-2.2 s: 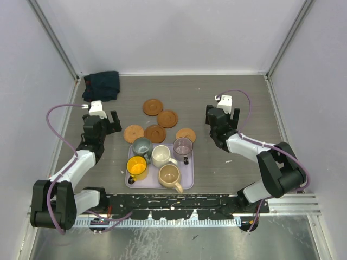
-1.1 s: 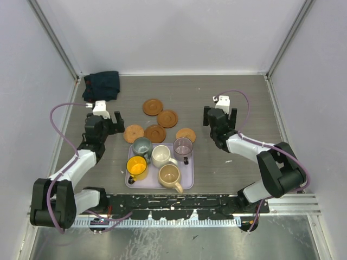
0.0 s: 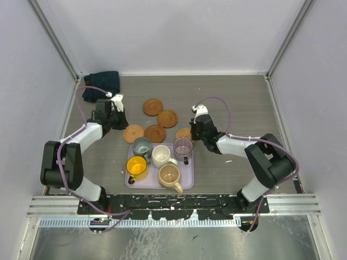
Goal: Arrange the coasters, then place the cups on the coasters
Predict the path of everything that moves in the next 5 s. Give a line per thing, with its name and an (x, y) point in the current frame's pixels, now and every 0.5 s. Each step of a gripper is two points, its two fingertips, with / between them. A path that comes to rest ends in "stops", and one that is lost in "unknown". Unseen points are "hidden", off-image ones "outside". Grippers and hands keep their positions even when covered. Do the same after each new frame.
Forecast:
light woven coaster: (133, 133) (133, 133) (133, 133) (131, 128) (128, 117) (126, 110) stops
light woven coaster: (185, 136) (185, 136) (186, 134) (195, 128) (210, 117) (215, 112) (215, 112) (215, 112) (215, 112) (215, 112) hidden
brown wooden coaster: (168, 119) (168, 119) (168, 119) (168, 119) (168, 119) (168, 119) (168, 119) (168, 119) (168, 119) (169, 119) (177, 117)
robot's left gripper: (128, 124)/(128, 124) (130, 130)/(131, 130) (131, 133)/(131, 133) (129, 129)/(130, 129) (124, 117)/(125, 117) (125, 107)/(126, 107) (125, 100)/(129, 100) (142, 121)/(145, 122) (152, 126)/(155, 127) stops
robot's right gripper: (191, 131)/(192, 131) (185, 136)/(186, 135) (185, 134)/(186, 134) (194, 128)/(195, 128) (212, 116)/(212, 116) (217, 109)/(218, 109) (203, 95)/(206, 95) (176, 118)/(176, 118) (168, 116)/(168, 116) (168, 121)/(168, 121) (181, 114)/(181, 114)

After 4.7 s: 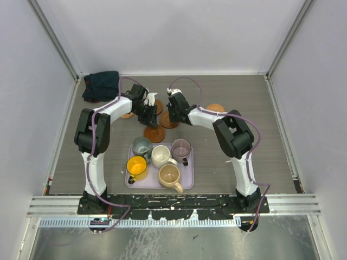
brown wooden coaster: (170, 120) (184, 114) (189, 112) (190, 112) stops
brown wooden coaster: (155, 133) (155, 133) (156, 127) (161, 121) (163, 120) (163, 120) (163, 120) (163, 120) (166, 118) (170, 115) (172, 113)
robot's left gripper: (154, 127)/(157, 127) (153, 128)/(156, 129) (159, 122)/(163, 122) (167, 112)/(171, 112) (173, 106)/(176, 107) (154, 97)/(161, 99) (128, 119)/(135, 120) (136, 120)/(140, 119) (144, 117)/(146, 117) (145, 116)/(146, 115) (145, 112)/(146, 112)
robot's right gripper: (173, 119)/(173, 119) (189, 111)/(189, 111) (191, 111)/(191, 111) (194, 110)/(194, 110) (194, 110)/(194, 110) (182, 108)/(182, 108) (167, 118)/(167, 118) (163, 120)/(163, 120) (167, 116)/(167, 116) (173, 112)/(173, 112) (174, 112)/(174, 112)

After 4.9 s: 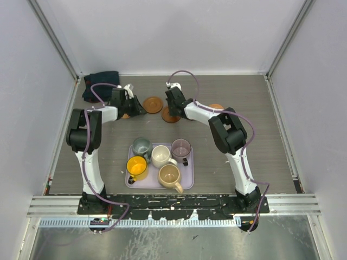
brown wooden coaster: (171, 114) (175, 111) (174, 106) stops
robot's left gripper: (145, 112)/(146, 112) (139, 108)/(141, 107) (135, 109)/(138, 108) (132, 107)/(135, 106) (129, 107)/(132, 106) (128, 107)/(131, 107) stops
robot's right gripper: (174, 112)/(174, 112) (177, 108)/(177, 108) (173, 103)/(173, 103) (165, 99)/(165, 99) (153, 99)/(154, 99) (153, 106)/(154, 106) (151, 110)/(151, 110) (151, 109)/(152, 109) (162, 90)/(163, 90) (177, 97)/(178, 97) (174, 102)/(175, 102)

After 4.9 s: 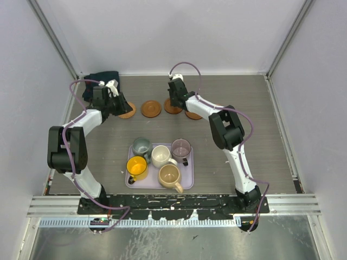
robot's right gripper: (174, 102)/(175, 102) (171, 109)/(172, 108) (173, 110)/(173, 110) (175, 111)/(176, 111) (185, 97)/(187, 96) (198, 105)/(200, 105) (195, 109)/(197, 109) (200, 109)/(201, 109) (199, 108)/(200, 108) (206, 100)/(207, 100) (216, 107)/(217, 108)

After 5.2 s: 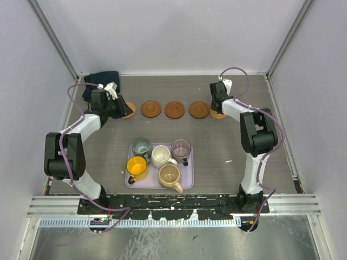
robot's left gripper: (128, 112)/(132, 111) (128, 112)/(132, 111) (128, 112)/(132, 111) (128, 112)/(132, 111) (128, 112)/(132, 111) (128, 112)/(132, 111) (123, 119)/(129, 117) (129, 130)/(136, 129) (123, 135)/(131, 135) (126, 141)/(135, 141) (128, 143)/(136, 143)
robot's right gripper: (218, 108)/(219, 108) (221, 108)/(222, 109) (224, 106)/(225, 107) (225, 108)/(226, 109) (225, 108)/(226, 109) (225, 97)/(226, 97) (205, 112)/(210, 112) (197, 123)/(213, 122) (193, 133)/(209, 130) (180, 153)/(195, 147) (181, 160)/(194, 155)

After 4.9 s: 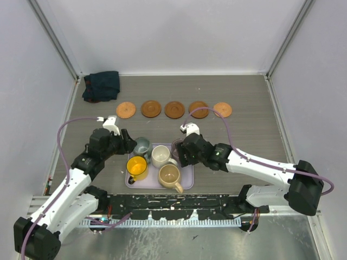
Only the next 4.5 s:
robot's left gripper: (128, 142)/(136, 142) (128, 144)/(137, 144) (124, 136)/(141, 135) (127, 118)/(144, 117) (133, 110)/(149, 109) (135, 101)/(152, 101) (124, 98)/(142, 98) (121, 124)/(138, 120) (119, 131)/(136, 127) (115, 131)/(133, 126)
robot's right gripper: (180, 159)/(194, 153) (182, 163)/(195, 158) (181, 163)/(194, 158) (185, 150)/(199, 146) (189, 146)/(203, 142) (189, 144)/(203, 141) (188, 136)/(202, 134) (184, 137)/(199, 134) (182, 154)/(195, 149) (180, 157)/(193, 153)

